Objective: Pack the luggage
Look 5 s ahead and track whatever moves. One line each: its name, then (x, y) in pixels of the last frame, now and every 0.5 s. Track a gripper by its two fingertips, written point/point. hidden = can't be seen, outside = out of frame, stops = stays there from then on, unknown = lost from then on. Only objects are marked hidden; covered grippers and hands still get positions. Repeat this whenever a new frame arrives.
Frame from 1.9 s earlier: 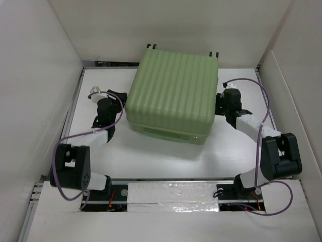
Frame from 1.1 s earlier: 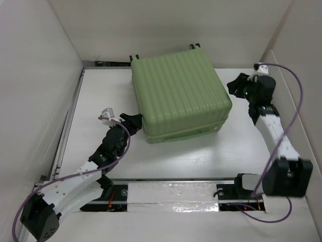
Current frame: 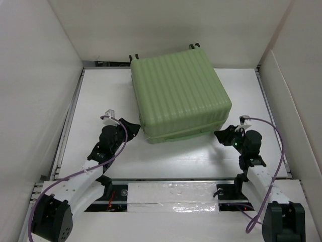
green hard-shell suitcase: (179, 96) (179, 95) (180, 95) (185, 97) (193, 98) (194, 100) (201, 100) (207, 99) (208, 99) (208, 99) (212, 97)
robot's left gripper: (134, 127)/(139, 125) (138, 126)/(142, 124) (140, 125)/(144, 124) (139, 119)/(143, 117) (146, 122)/(149, 121) (151, 125)/(154, 123) (155, 128)/(164, 125) (145, 78)/(155, 70) (152, 69)/(161, 59) (155, 64)/(157, 59) (130, 82)/(131, 81)
robot's right gripper: (214, 131)/(217, 131) (209, 127)/(213, 126) (213, 125)/(213, 125) (205, 136)/(205, 136) (220, 135)/(220, 135) (195, 142)/(195, 142) (172, 145)/(172, 145) (182, 148)/(182, 148) (182, 149)/(182, 149) (183, 149)/(183, 149) (193, 141)/(193, 141)

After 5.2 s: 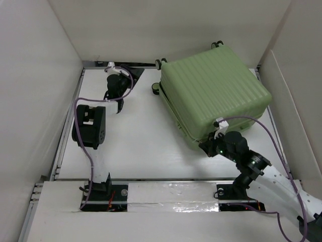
green hard-shell suitcase: (214, 96) (216, 99) (216, 99) (216, 99) (207, 100) (184, 93) (173, 95) (175, 92) (177, 93) stops
robot's left gripper: (138, 77)/(143, 69) (154, 77)/(161, 68) (160, 72)/(164, 63) (163, 67)/(164, 60) (147, 71)/(147, 66) (123, 93)/(124, 88) (108, 97)/(111, 92) (121, 103)/(124, 98) (119, 102)/(122, 97) (119, 94)/(124, 89) (119, 106)/(130, 97)
robot's right gripper: (198, 144)/(198, 144) (204, 150)/(204, 150) (203, 150)/(203, 150) (203, 151)/(203, 151) (203, 151)/(203, 151) (213, 129)/(213, 129) (202, 140)/(202, 140) (212, 126)/(212, 126) (211, 129)/(211, 129) (215, 133)/(215, 133) (212, 135)/(212, 135)

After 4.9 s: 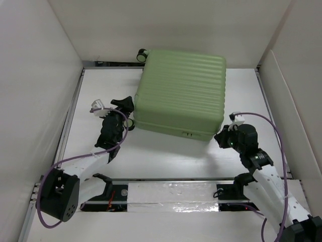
green hard-shell suitcase: (180, 95) (176, 89) (174, 88) (175, 88) (175, 87) (175, 87) (175, 88) (175, 89) (177, 93) (186, 95) (199, 95)
robot's left gripper: (121, 105)/(130, 97) (161, 117)/(162, 117) (185, 131)/(187, 131) (190, 132)/(192, 132) (157, 122)/(168, 121) (120, 107)/(129, 97) (113, 94)/(118, 81) (121, 87)/(123, 79) (122, 101)/(125, 94) (138, 110)/(144, 105) (156, 113)/(162, 109)
robot's right gripper: (213, 136)/(213, 136) (206, 126)/(206, 126) (208, 130)/(208, 130) (194, 132)/(194, 132) (188, 130)/(188, 130) (187, 131)/(187, 131) (186, 132)/(186, 132) (187, 132)/(187, 132) (191, 132)/(191, 132) (199, 129)/(199, 129) (178, 139)/(178, 139)

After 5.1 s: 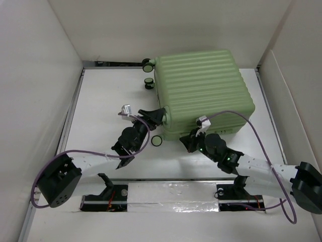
green hard-shell suitcase: (201, 95) (211, 94) (211, 97) (211, 97) (211, 97) (211, 96) (211, 90) (215, 92) stops
robot's left gripper: (158, 112)/(164, 109) (168, 114)/(181, 114) (140, 99)/(150, 90) (148, 78)/(155, 68) (152, 69)/(155, 62) (146, 71)/(148, 67) (141, 104)/(142, 103) (165, 115)/(174, 117) (145, 75)/(155, 68) (153, 81)/(161, 74) (160, 79)/(162, 74)
robot's right gripper: (179, 139)/(179, 139) (178, 137)/(178, 137) (181, 144)/(181, 144) (182, 144)/(182, 144) (182, 144)/(182, 144) (183, 144)/(183, 144) (193, 132)/(193, 132) (206, 139)/(206, 139) (204, 141)/(217, 141) (213, 135)/(224, 137) (215, 132)/(221, 133)

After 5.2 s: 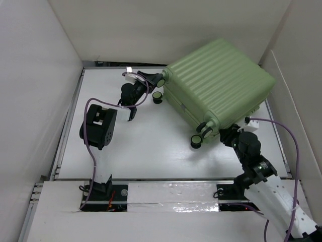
green hard-shell suitcase: (217, 89) (210, 82) (210, 82) (210, 82) (210, 82) (210, 82) (210, 82) (210, 83) (206, 84) (187, 90) (176, 94)
robot's left gripper: (158, 80)/(161, 74) (148, 92)/(148, 91) (146, 68)/(150, 61) (148, 73)/(154, 62) (152, 71)/(156, 61) (154, 67)/(155, 57) (154, 71)/(155, 61) (156, 68)/(156, 61) (151, 74)/(152, 67) (133, 102)/(135, 98) (124, 116)/(129, 112)
robot's right gripper: (221, 129)/(226, 130) (215, 116)/(218, 116) (217, 126)/(222, 125) (217, 130)/(221, 129) (216, 130)/(222, 130) (215, 131)/(223, 131) (215, 131)/(223, 131) (215, 131)/(223, 131) (218, 128)/(222, 129) (218, 122)/(223, 122) (217, 122)/(217, 122)

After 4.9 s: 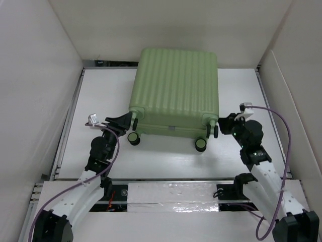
robot's left gripper: (125, 115)/(130, 112) (121, 91)/(127, 88) (181, 119)/(188, 122) (185, 127)/(191, 131) (189, 133)/(195, 137) (199, 136)/(204, 140) (211, 127)/(216, 131) (215, 123)/(224, 129) (136, 96)/(151, 94) (123, 119)/(138, 112) (131, 118)/(142, 115)
robot's right gripper: (217, 118)/(218, 118) (214, 130)/(216, 130) (212, 134)/(215, 133) (211, 132)/(214, 132) (214, 130)/(214, 130) (213, 133)/(213, 133) (204, 139)/(204, 139) (197, 134)/(197, 134) (189, 136)/(189, 136) stops

